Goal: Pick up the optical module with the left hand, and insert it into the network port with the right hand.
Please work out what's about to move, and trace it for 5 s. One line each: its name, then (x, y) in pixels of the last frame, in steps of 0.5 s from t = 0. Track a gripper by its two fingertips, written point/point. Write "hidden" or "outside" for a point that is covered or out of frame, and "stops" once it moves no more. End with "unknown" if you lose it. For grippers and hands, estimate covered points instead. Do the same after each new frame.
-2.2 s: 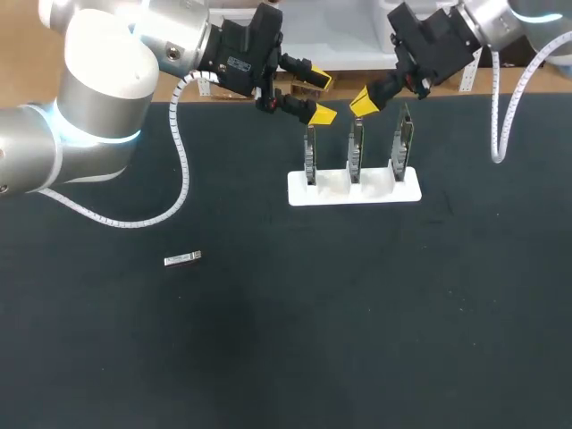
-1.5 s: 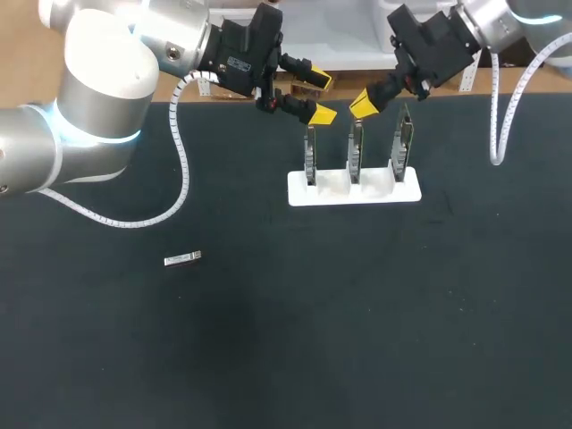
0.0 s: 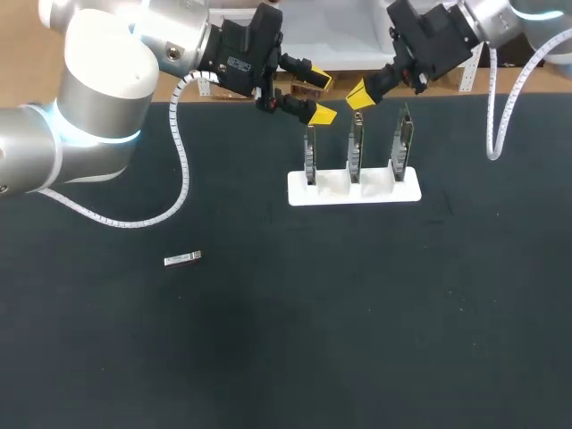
robot's left gripper: (327, 83)/(332, 116) (327, 83)/(332, 116) (327, 83)/(332, 116) (327, 83)/(332, 116) (327, 83)/(332, 116) (327, 83)/(332, 116) (327, 83)/(332, 116) (327, 83)/(332, 116) (320, 69)/(326, 104) (270, 90)/(282, 126) (220, 137)/(232, 178)
robot's right gripper: (351, 103)/(351, 103) (371, 85)/(370, 85) (417, 95)/(417, 95) (432, 102)/(432, 102) (428, 99)/(428, 99) (427, 103)/(427, 103) (427, 108)/(424, 98) (430, 118)/(422, 90) stops

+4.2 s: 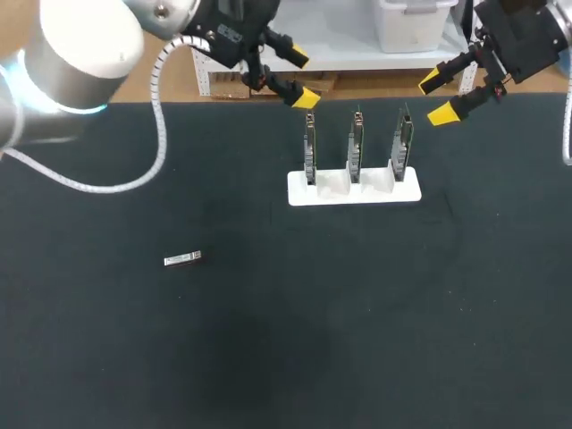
robot's left gripper: (306, 64)/(314, 100) (245, 111)/(258, 149) (206, 157)/(218, 196) (187, 192)/(201, 227) (186, 193)/(200, 229) (196, 203)/(203, 248) (161, 232)/(171, 277) (164, 239)/(174, 282) (165, 244)/(175, 285) stops

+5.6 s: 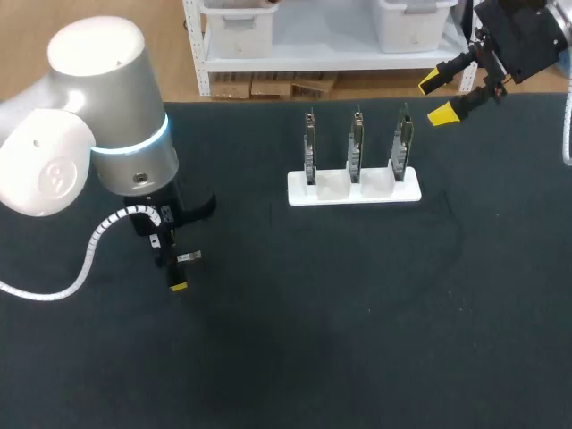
silver optical module: (182, 258) (182, 258) (182, 258) (183, 258) (183, 258) (182, 245) (180, 216) (177, 183) (215, 123) (240, 89) (280, 61)
robot's left gripper: (169, 246)/(179, 285) (170, 248)/(181, 288) (170, 248)/(181, 288) (170, 252)/(179, 280) (170, 263)/(172, 269) (172, 255)/(174, 260) (156, 209)/(158, 214) (154, 201)/(156, 206) (211, 120)/(212, 127) (228, 97)/(229, 103) (272, 67)/(273, 74)

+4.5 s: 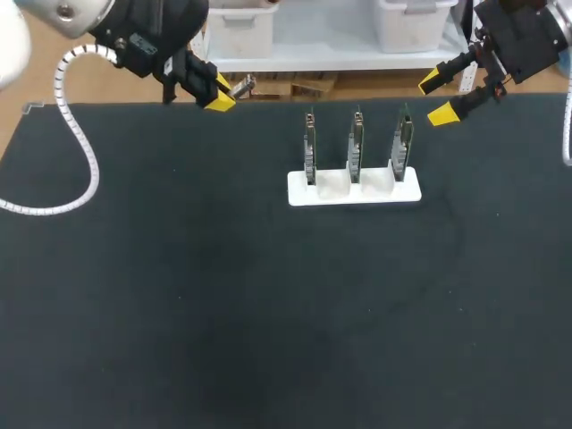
silver optical module: (240, 89) (280, 61) (305, 49) (330, 44) (354, 49) (379, 49) (402, 47) (412, 47) (412, 49) (416, 54) (418, 63)
robot's left gripper: (228, 97)/(229, 103) (272, 67)/(273, 74) (304, 56)/(304, 62) (315, 48)/(315, 54) (343, 57)/(343, 64) (376, 64)/(376, 70) (393, 55)/(393, 61) (404, 52)/(404, 59) (409, 61)/(408, 67) (416, 63)/(415, 69) (414, 78)/(414, 83)

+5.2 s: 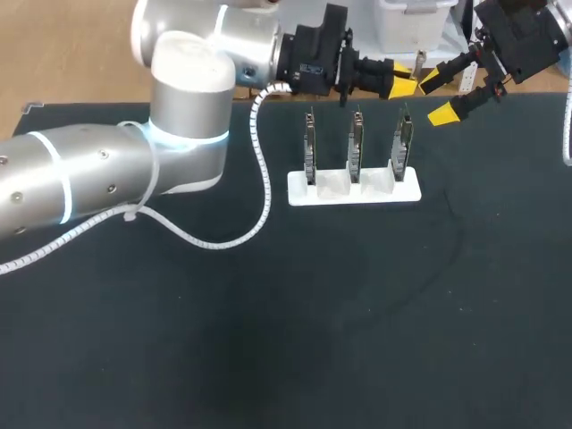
silver optical module: (417, 67) (416, 79) stops
robot's left gripper: (413, 80)/(413, 86) (411, 91)/(412, 97) (414, 92)/(416, 97) (412, 92)/(414, 97) (412, 91)/(414, 96) (413, 90)/(415, 95) (413, 92)/(414, 97) stops
robot's right gripper: (431, 119)/(422, 90) (431, 119)/(422, 90) (431, 119)/(422, 90) (431, 119)/(422, 90) (431, 119)/(422, 90) (431, 119)/(422, 90) (431, 119)/(422, 90) (431, 119)/(422, 90) (431, 119)/(422, 90) (431, 119)/(422, 90) (432, 106)/(426, 76)

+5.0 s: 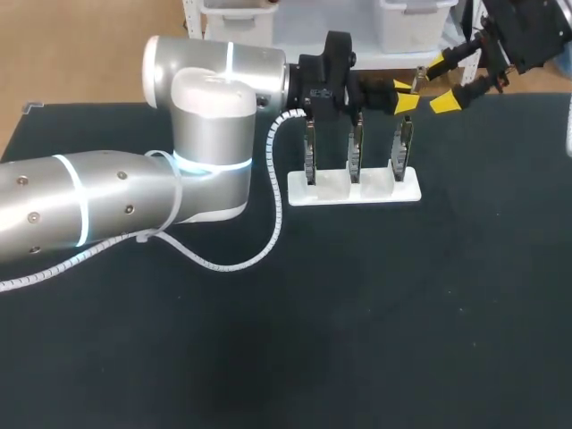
robot's left gripper: (413, 96)/(415, 100) (413, 96)/(415, 100) (413, 96)/(415, 100) (414, 96)/(415, 100) (413, 95)/(415, 100) (414, 96)/(415, 100) (410, 85)/(418, 111) (411, 81)/(421, 113) (402, 84)/(412, 116) (392, 94)/(405, 125) (395, 96)/(410, 126)
robot's right gripper: (432, 106)/(426, 76) (426, 94)/(417, 63) (422, 90)/(410, 59) (422, 93)/(409, 62) (420, 87)/(411, 65) (419, 78)/(417, 74) (421, 79)/(419, 75) stops

